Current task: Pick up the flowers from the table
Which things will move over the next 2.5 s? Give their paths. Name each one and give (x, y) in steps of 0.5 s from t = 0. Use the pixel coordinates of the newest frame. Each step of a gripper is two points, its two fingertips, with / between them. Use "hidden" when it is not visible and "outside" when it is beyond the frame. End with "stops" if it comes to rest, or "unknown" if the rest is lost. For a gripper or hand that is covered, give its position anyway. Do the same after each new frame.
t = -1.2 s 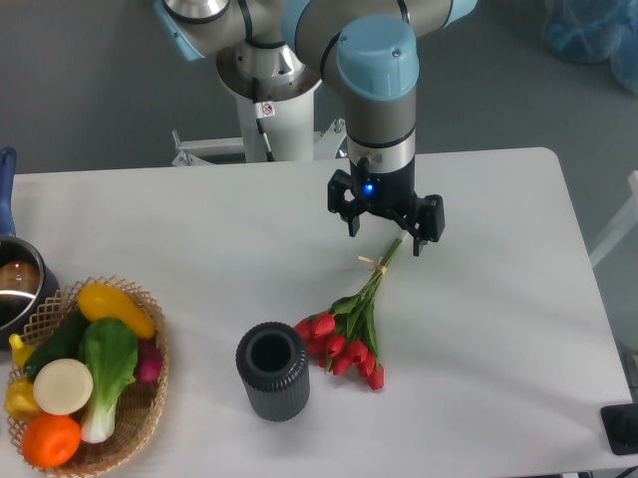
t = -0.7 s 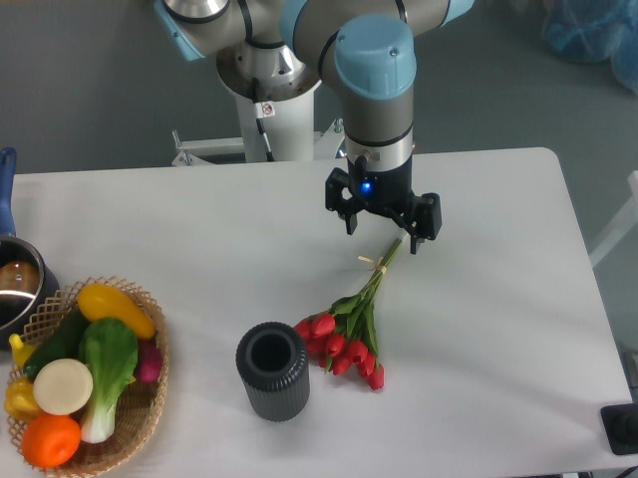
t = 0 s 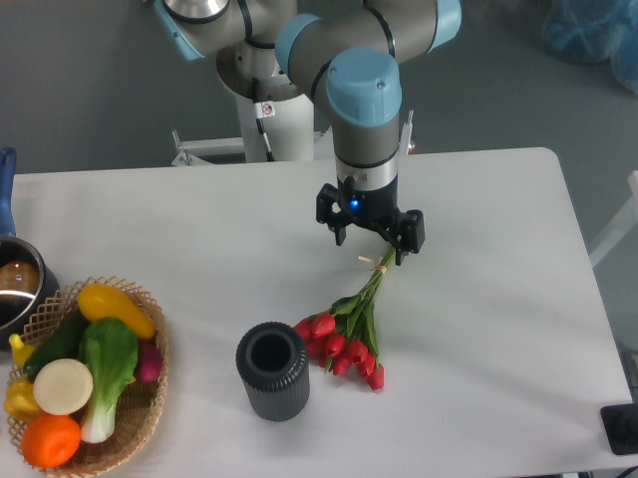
gripper: (398, 260)/(344, 242) (387, 287)/(337, 266) (377, 304)/(331, 281) (375, 321)/(330, 298) (351, 315)/(344, 311) (352, 302)/(352, 302)

